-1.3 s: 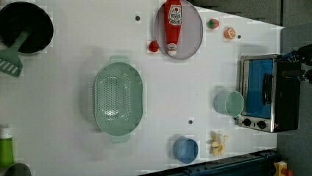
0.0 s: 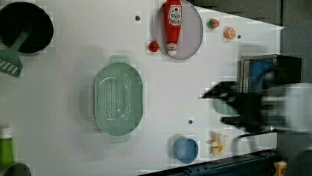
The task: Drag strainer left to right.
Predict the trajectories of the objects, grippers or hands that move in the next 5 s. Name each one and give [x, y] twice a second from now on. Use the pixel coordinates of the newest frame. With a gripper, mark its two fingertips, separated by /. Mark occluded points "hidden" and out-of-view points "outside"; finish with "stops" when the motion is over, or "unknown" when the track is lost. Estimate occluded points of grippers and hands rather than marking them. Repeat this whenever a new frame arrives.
green oval strainer: [118, 99] [118, 99] [118, 99] [133, 100] [137, 99] [138, 97] [147, 96] [159, 95] [176, 94] [192, 94] [202, 94]
black robot gripper: [200, 98]/[220, 120] [165, 93]/[179, 117] [130, 88]/[138, 114] [133, 90]/[137, 114] [137, 85]/[138, 109] [138, 85]/[139, 108] [148, 87]/[150, 108] [162, 86]/[162, 107] [177, 85]/[178, 106] [192, 85]/[193, 105] [203, 86]/[204, 105]

